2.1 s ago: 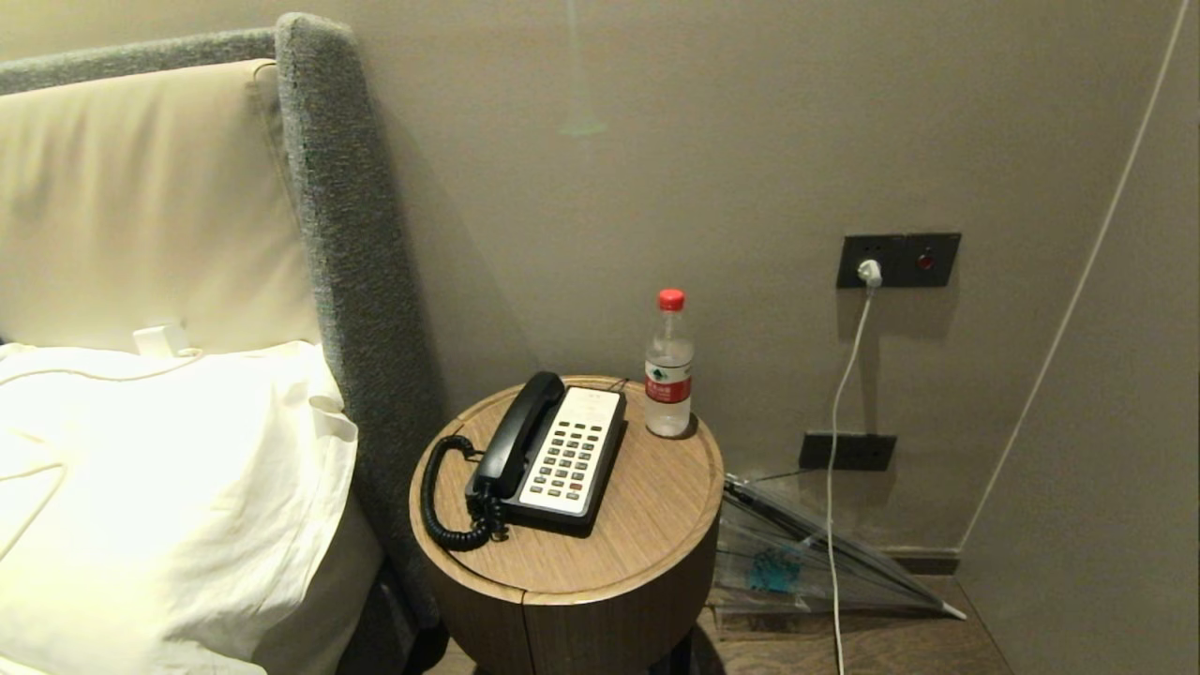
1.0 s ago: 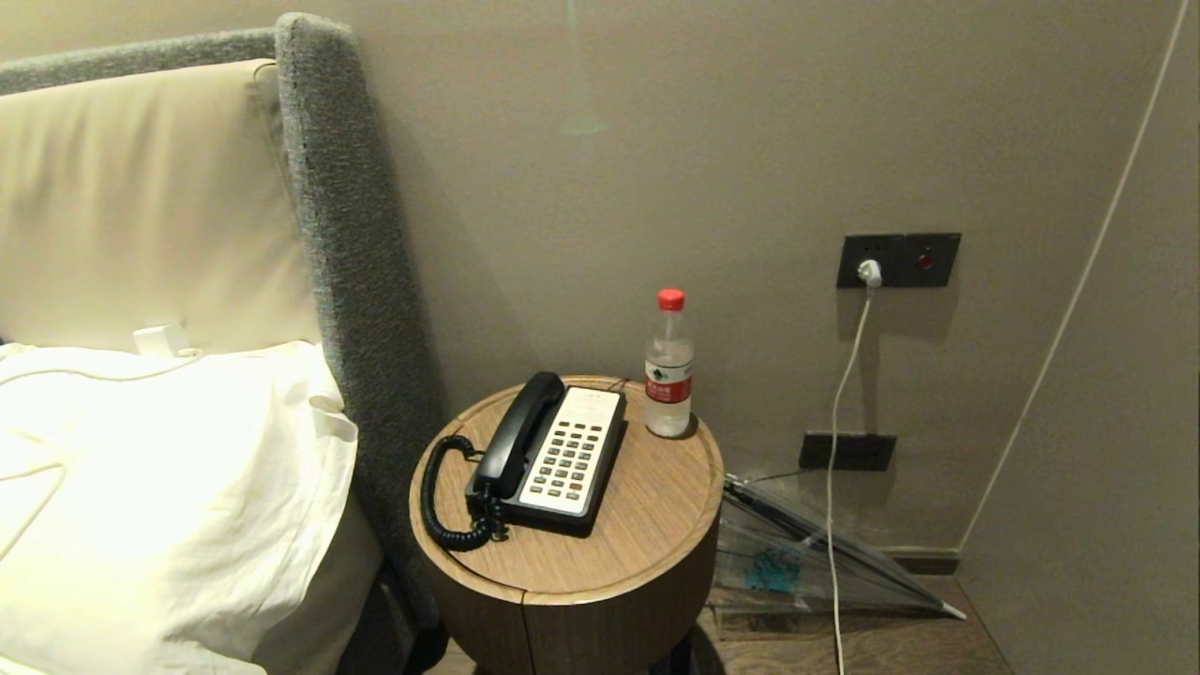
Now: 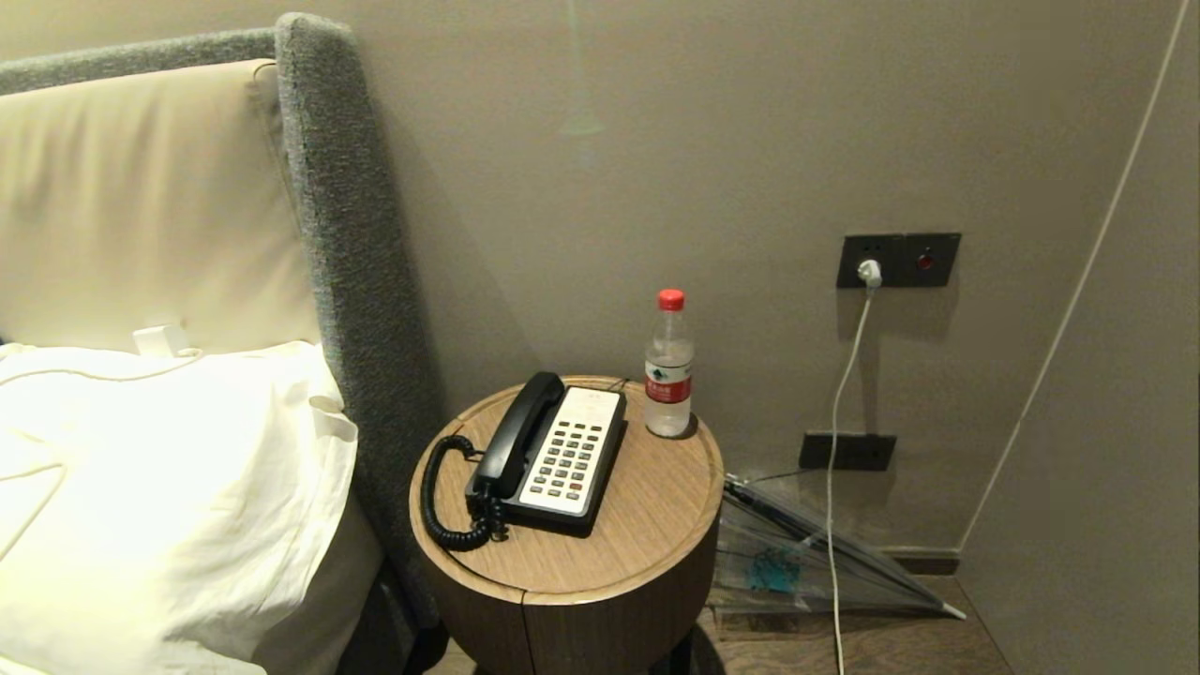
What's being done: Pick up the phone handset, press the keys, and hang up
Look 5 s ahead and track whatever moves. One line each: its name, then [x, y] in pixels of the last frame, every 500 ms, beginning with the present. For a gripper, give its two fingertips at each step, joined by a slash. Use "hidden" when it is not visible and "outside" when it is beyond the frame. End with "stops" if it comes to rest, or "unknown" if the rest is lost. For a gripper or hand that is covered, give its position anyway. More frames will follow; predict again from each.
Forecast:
black phone handset: [518, 435] [515, 430] [507, 417] [497, 406] [485, 398] [470, 392] stops

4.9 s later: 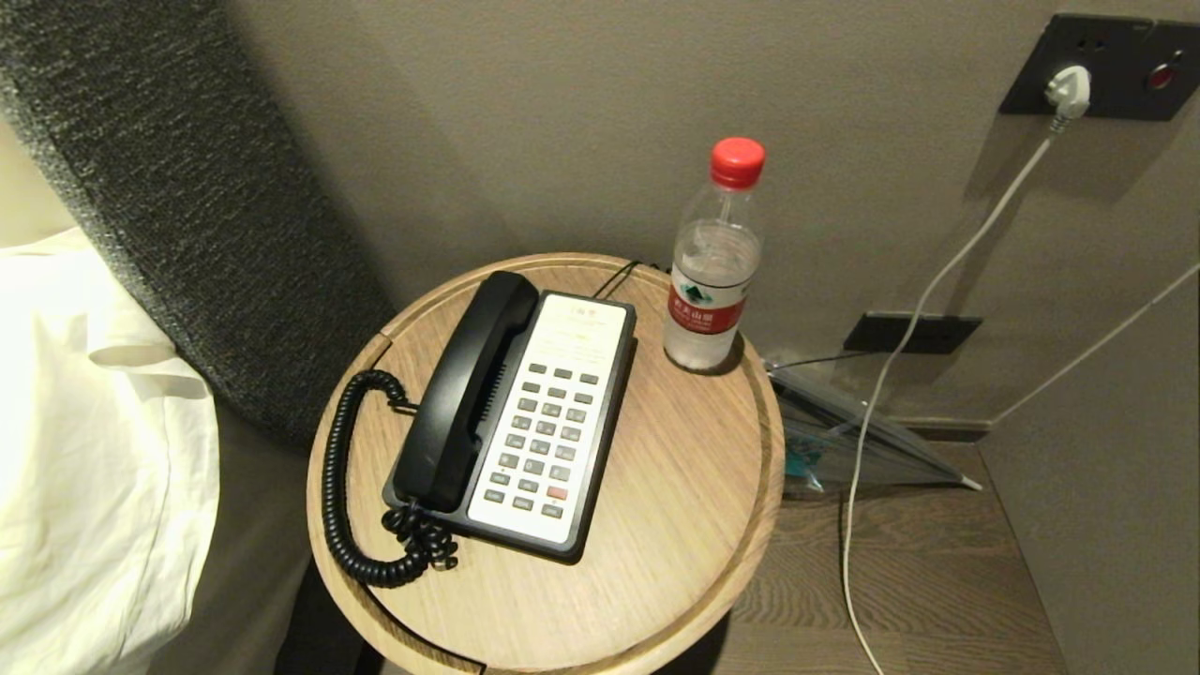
left gripper: outside outside outside [247, 287]/[244, 300] [310, 311]/[305, 324] [413, 348]/[406, 363] [469, 397]/[456, 411] [503, 422]/[452, 434] [511, 429]/[422, 436] [502, 427]/[422, 425] [480, 413]/[427, 405]

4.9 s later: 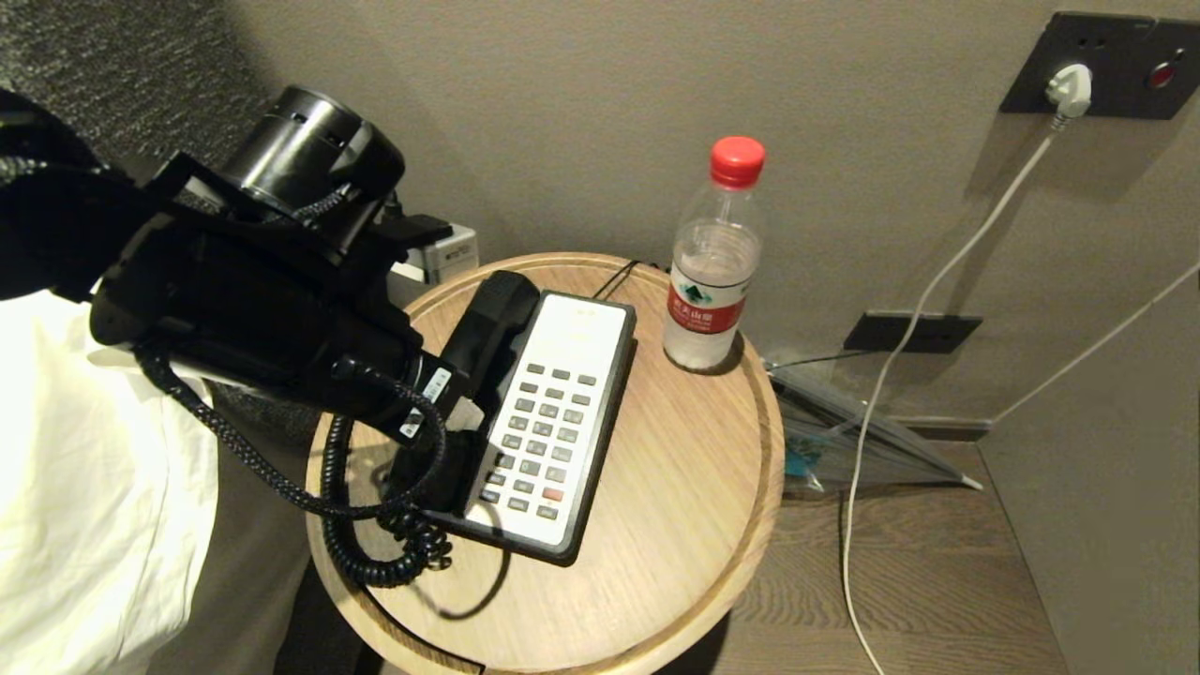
black phone handset: [465, 392] [454, 385] [413, 374] [334, 322] [230, 299] [119, 350] [50, 330] [60, 255] [66, 219] stops
left gripper: [482, 416]/[429, 409] [473, 402]/[422, 396] [449, 372]/[404, 379] [385, 297]/[335, 318] [223, 289]/[201, 327] [41, 379]/[79, 431] outside outside outside outside outside

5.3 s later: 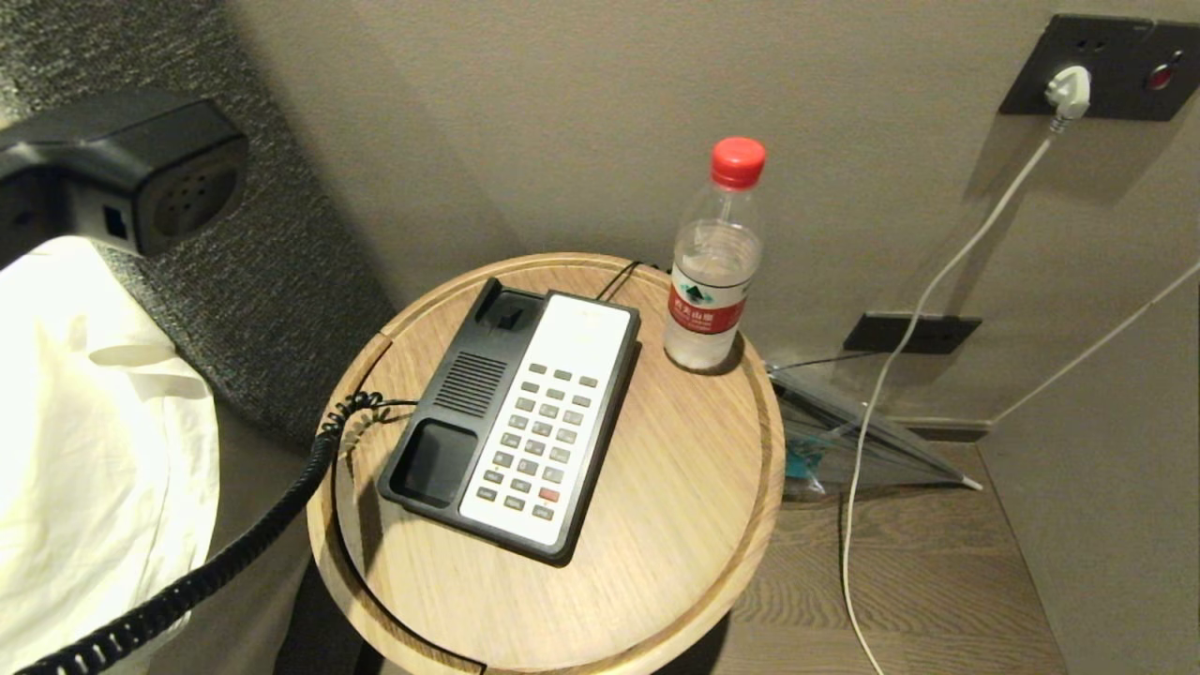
black phone handset: [62, 210] [57, 210] [49, 202] [50, 212] [47, 219] [49, 237] [51, 254] [54, 271] [59, 284] [65, 297] [81, 333]
right gripper: outside outside outside outside outside outside outside outside outside [1046, 388]/[1050, 407] [887, 400]/[891, 418]

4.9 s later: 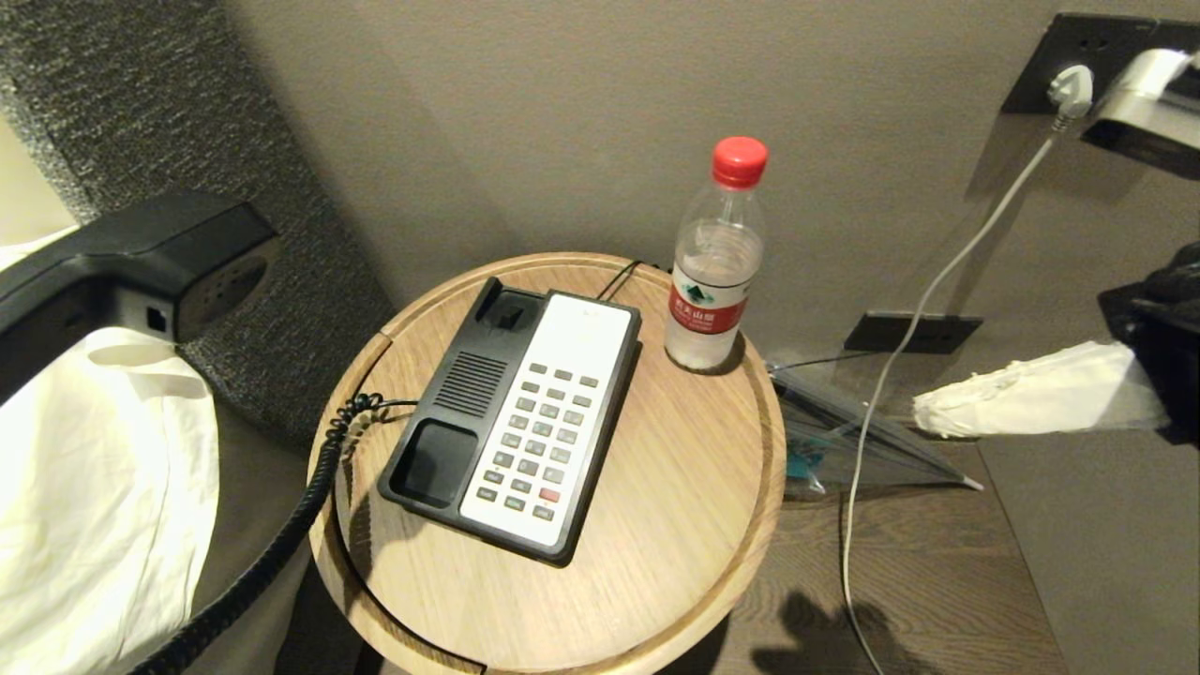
black phone handset: [81, 332] [86, 341] [81, 343] [78, 349] [86, 375] [75, 365] [74, 362] stops
right gripper: [915, 403]/[919, 422] [713, 382]/[717, 398] [609, 396]/[613, 411] [577, 402]/[580, 415] [562, 406]/[565, 419] [543, 400]/[547, 413] [539, 402]/[542, 415] [536, 391]/[539, 405] [533, 378]/[537, 391] [528, 394]/[532, 407] [527, 402]/[531, 415]

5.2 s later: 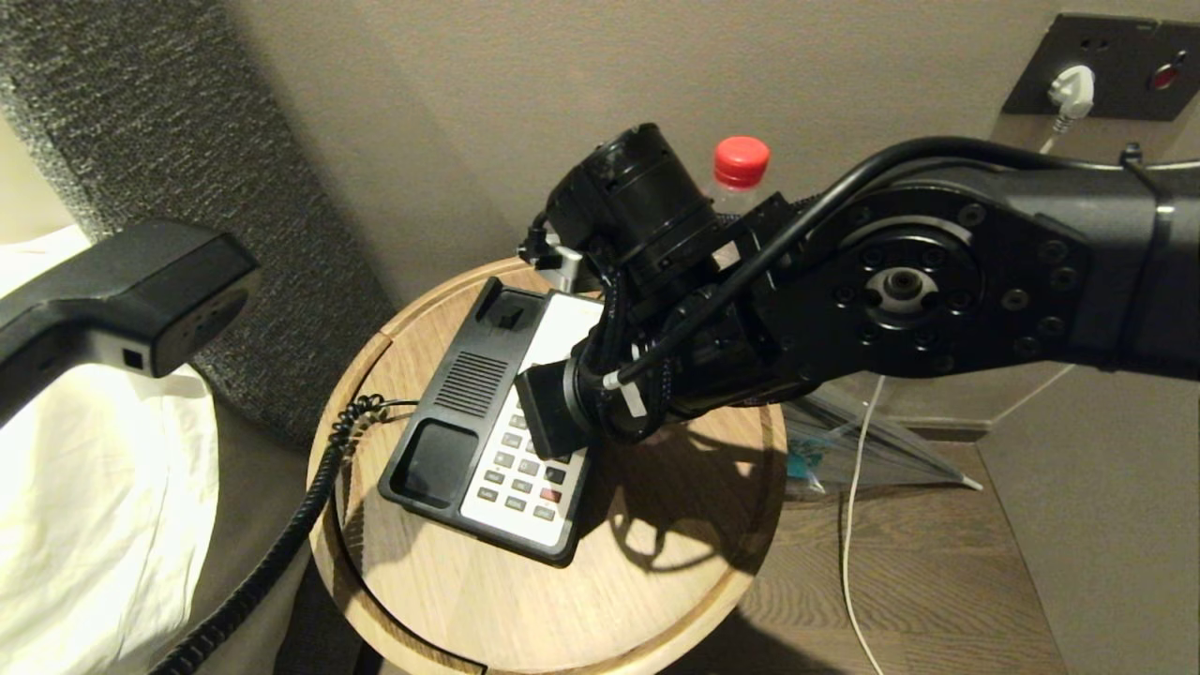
right gripper: [527, 403]/[531, 416] [527, 406]/[531, 419] [536, 406]/[540, 419] [547, 403]/[551, 416] [547, 406]/[551, 420] [546, 410]/[549, 423] [549, 410]/[553, 423] [553, 409]/[557, 422] [548, 426]/[552, 439] [543, 442]/[546, 455] [538, 448]/[542, 461]

